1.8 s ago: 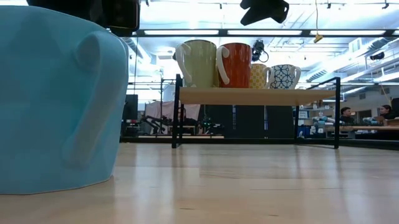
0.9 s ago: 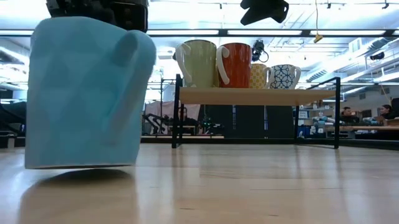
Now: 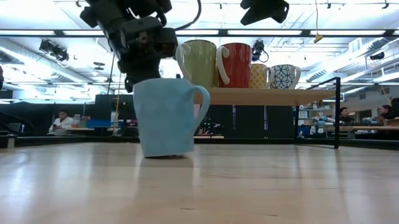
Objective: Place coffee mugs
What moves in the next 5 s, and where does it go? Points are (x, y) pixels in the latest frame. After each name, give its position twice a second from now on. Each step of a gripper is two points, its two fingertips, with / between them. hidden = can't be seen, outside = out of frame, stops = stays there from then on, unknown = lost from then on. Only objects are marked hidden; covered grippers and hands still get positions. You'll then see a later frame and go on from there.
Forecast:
light blue mug: (167, 117) (167, 118) (167, 120) (167, 120) (167, 120) (167, 120) (167, 120) (169, 116) (173, 107) (198, 88) (255, 57)
left gripper: (148, 98)/(155, 96) (148, 97)/(158, 96) (147, 97)/(162, 95) (151, 85)/(156, 83) (147, 68)/(148, 65) (126, 56)/(144, 52) (113, 48)/(141, 44) stops
right gripper: (242, 24)/(241, 7) (235, 32)/(235, 14) (229, 39)/(228, 20) (220, 48)/(216, 30) (210, 64)/(202, 49) (202, 89)/(192, 81) (196, 105)/(186, 101) (197, 101)/(189, 98) (202, 92)/(194, 87) (227, 73)/(219, 69) (282, 40)/(276, 38)

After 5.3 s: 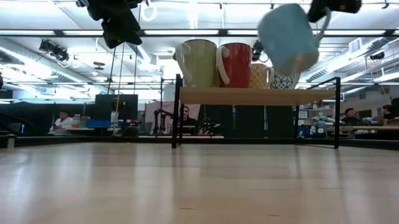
light blue mug: (290, 39) (285, 51) (281, 61) (276, 66) (273, 70) (271, 72) stops
left gripper: (113, 48)/(141, 44) (113, 48)/(141, 44) (113, 48)/(141, 44) (113, 48)/(141, 44) (113, 48)/(141, 44) (113, 48)/(141, 44) (113, 48)/(141, 44) (113, 48)/(141, 44) (113, 48)/(141, 44) (101, 45)/(125, 36) outside
right gripper: (315, 20)/(309, 19) (305, 35)/(300, 34) (297, 47)/(292, 46) (291, 53)/(286, 52) (287, 56)/(281, 56) (284, 58)/(279, 57) (286, 58)/(278, 57) (287, 58)/(278, 57) (287, 57)/(277, 56) (287, 48)/(279, 44) (289, 37)/(282, 30)

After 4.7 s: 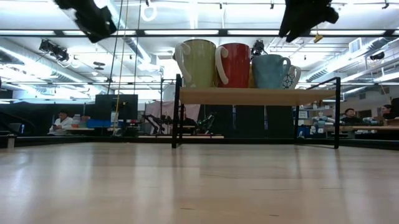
plain yellow mug: hidden hidden hidden hidden hidden (7, 102) (41, 103) (73, 106) (104, 108) (125, 110) (139, 111)
left gripper: (94, 42)/(115, 30) outside outside outside outside outside (68, 84)/(79, 82) (95, 87)/(106, 85) (121, 89)/(132, 89) (138, 88)/(148, 88) (148, 84)/(157, 85)
right gripper: (288, 42)/(280, 37) (290, 33)/(283, 26) (291, 26)/(285, 17) stops

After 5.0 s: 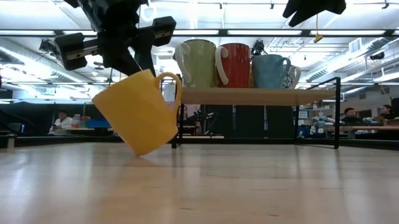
plain yellow mug: (139, 111) (142, 112) (150, 114) (156, 118) (161, 119) (161, 119) (161, 119) (161, 119) (160, 119) (157, 119) (154, 119)
left gripper: (148, 84)/(157, 85) (154, 86)/(163, 86) (160, 86)/(171, 86) (169, 85)/(183, 86) (185, 78)/(195, 71) (166, 28)/(177, 25) (128, 28)/(138, 29) (123, 31)/(134, 32) (118, 34)/(130, 35) stops
right gripper: (291, 26)/(284, 17) (291, 26)/(284, 17) (290, 26)/(284, 17) (281, 18)/(275, 7) (263, 9)/(261, 0) (229, 26)/(222, 12) (198, 56)/(188, 45) (194, 80)/(185, 72) (190, 101)/(181, 97) (186, 110)/(176, 108) (183, 108)/(173, 105)

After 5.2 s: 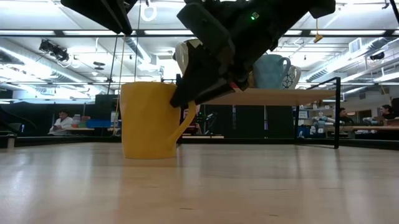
plain yellow mug: (153, 119) (150, 119) (174, 96) (235, 48) (295, 32) (330, 44) (317, 45) (310, 50) (306, 56) (309, 67) (310, 71)
right gripper: (181, 108)/(172, 105) (181, 107)/(175, 105) (205, 82)/(199, 79) (264, 31)/(258, 28) (319, 14)/(313, 12) (350, 25)/(345, 24) (337, 29)/(332, 27) (328, 35)/(322, 33) (321, 43)/(316, 42) (322, 53)/(317, 53) (324, 60)/(319, 60)

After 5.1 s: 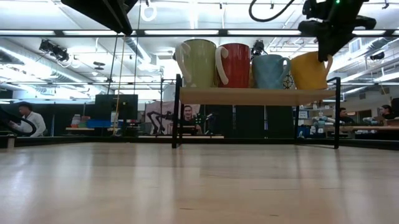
right gripper: (325, 61)/(319, 61) (326, 63)/(319, 63) (323, 62)/(317, 62) (321, 62)/(315, 63) (329, 60)/(316, 62) outside outside (317, 4)/(309, 0) (302, 14)/(308, 1) (310, 14)/(317, 1) (313, 22)/(321, 8)

